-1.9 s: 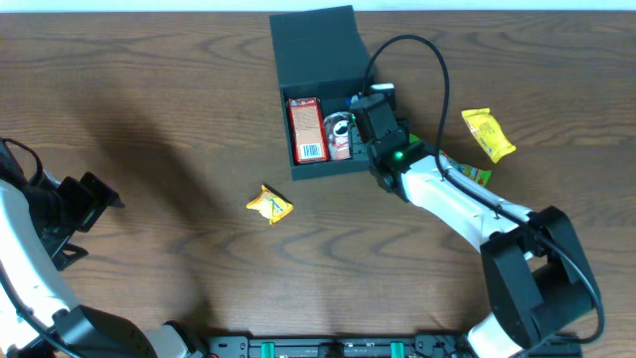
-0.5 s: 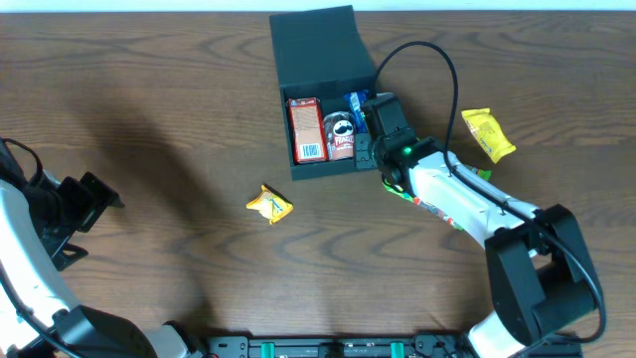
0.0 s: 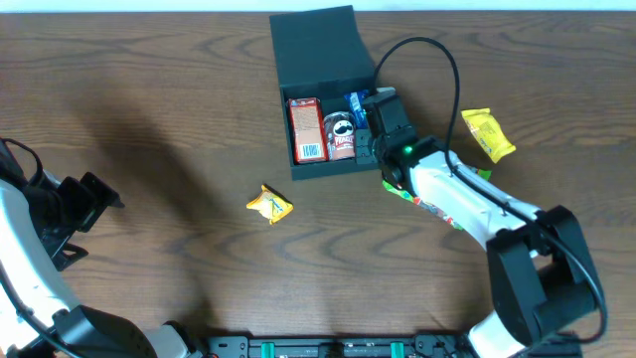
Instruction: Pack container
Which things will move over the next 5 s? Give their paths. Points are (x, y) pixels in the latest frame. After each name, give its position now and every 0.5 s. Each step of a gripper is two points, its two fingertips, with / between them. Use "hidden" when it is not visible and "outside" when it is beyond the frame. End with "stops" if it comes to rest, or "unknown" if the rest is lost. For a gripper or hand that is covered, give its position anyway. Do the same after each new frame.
small yellow-orange snack packet: (269, 205) (269, 205) (269, 205) (269, 205) (269, 205) (269, 205) (269, 205) (269, 205) (269, 206) (274, 197) (290, 163)
right gripper: (361, 137)/(373, 135) (375, 131)/(386, 129) (409, 166)/(420, 162) (432, 202)/(443, 198) (388, 235)/(399, 224) (314, 228)/(327, 202) (281, 220)/(289, 191) (266, 222)/(277, 194) (266, 217)/(274, 199) (269, 206)/(277, 192) (285, 172)/(293, 159)

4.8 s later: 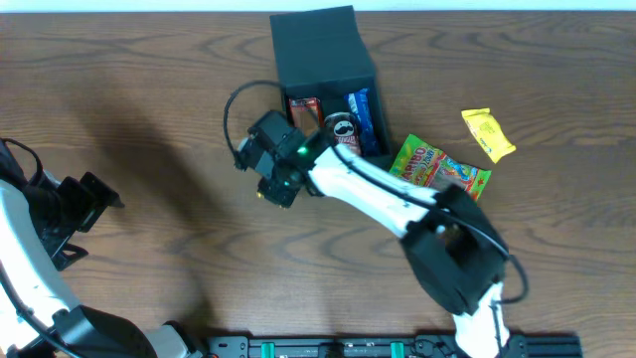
small yellow-orange snack packet: (278, 188) (307, 126) (325, 89) hidden hidden hidden (341, 105) stops
right gripper: (273, 197)/(281, 183) (304, 135)/(312, 122) (324, 100)/(332, 88) (331, 106)/(338, 95) (335, 110)/(343, 99) (335, 105)/(344, 92) (336, 96)/(346, 84) (337, 102)/(346, 94) (337, 105)/(345, 101) (336, 104)/(344, 104) (336, 103)/(343, 105)

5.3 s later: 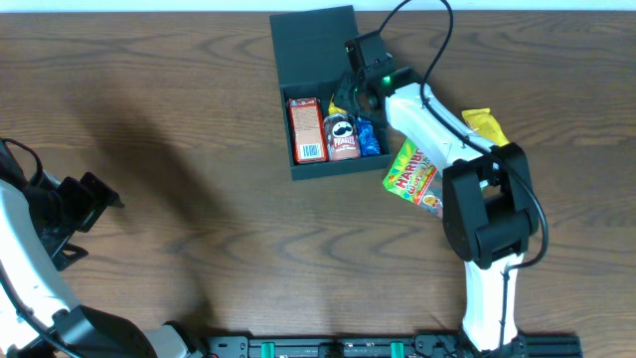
small yellow-orange snack packet: (340, 105) (339, 105) (321, 100) (312, 89) (311, 92) (315, 104) (328, 100) (337, 103) (343, 107) stops
right gripper: (337, 102)/(343, 105) (333, 102)/(339, 105) (320, 97)/(325, 102) (314, 80)/(319, 85) (318, 82)/(323, 87) (327, 96)/(332, 101) (346, 94)/(351, 106) (354, 95)/(359, 106) (363, 92)/(368, 99) (384, 105)/(388, 117) (384, 141)/(395, 142)

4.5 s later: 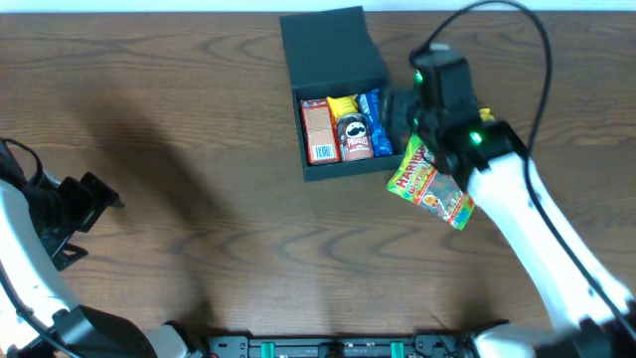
green Haribo bag: (440, 181) (440, 181) (440, 181) (440, 181) (441, 182) (419, 164) (401, 109) (366, 121) (350, 119) (338, 112) (335, 113)
right gripper: (384, 105)/(388, 117) (384, 141)/(395, 142) (385, 176)/(402, 166) (387, 204)/(408, 187) (395, 202)/(404, 192) (396, 190)/(406, 185) (390, 144)/(397, 142) (351, 141)/(361, 139) (328, 132)/(340, 124) (296, 113)/(303, 84) (329, 127)/(340, 96)

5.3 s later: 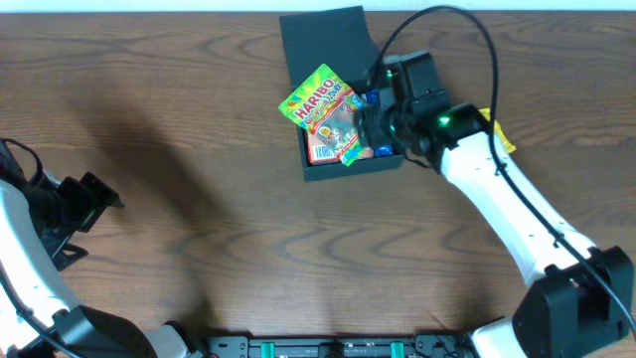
right gripper: (360, 129)/(370, 111) (370, 131)/(379, 115) (363, 122)/(373, 108) (361, 124)/(371, 111) (360, 126)/(369, 114) (359, 128)/(368, 117) (366, 128)/(373, 120) (364, 134)/(370, 127) (361, 141)/(367, 133) (353, 146)/(358, 139) (346, 150)/(351, 143)

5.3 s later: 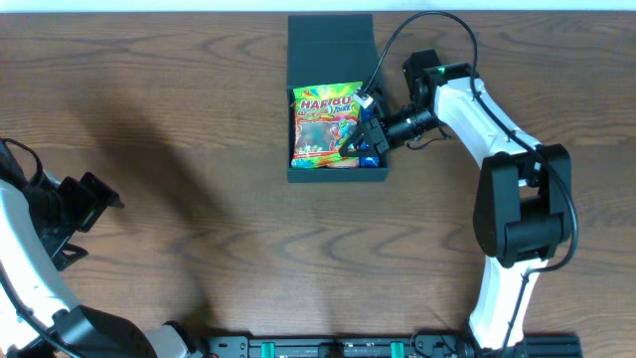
long yellow snack packet: hidden hidden (488, 134) (488, 134) hidden (488, 134) (488, 134) (488, 134) (483, 137) (467, 136) (447, 119)
right gripper: (341, 153)/(346, 146) (352, 142)/(357, 136) (354, 142)/(359, 135) (341, 158)/(347, 150) (422, 147)/(413, 125) (468, 170)/(472, 139) (484, 166)/(493, 130) (476, 153)/(493, 127) (476, 143)/(488, 132) (463, 142)/(474, 132) (447, 125)/(456, 115)

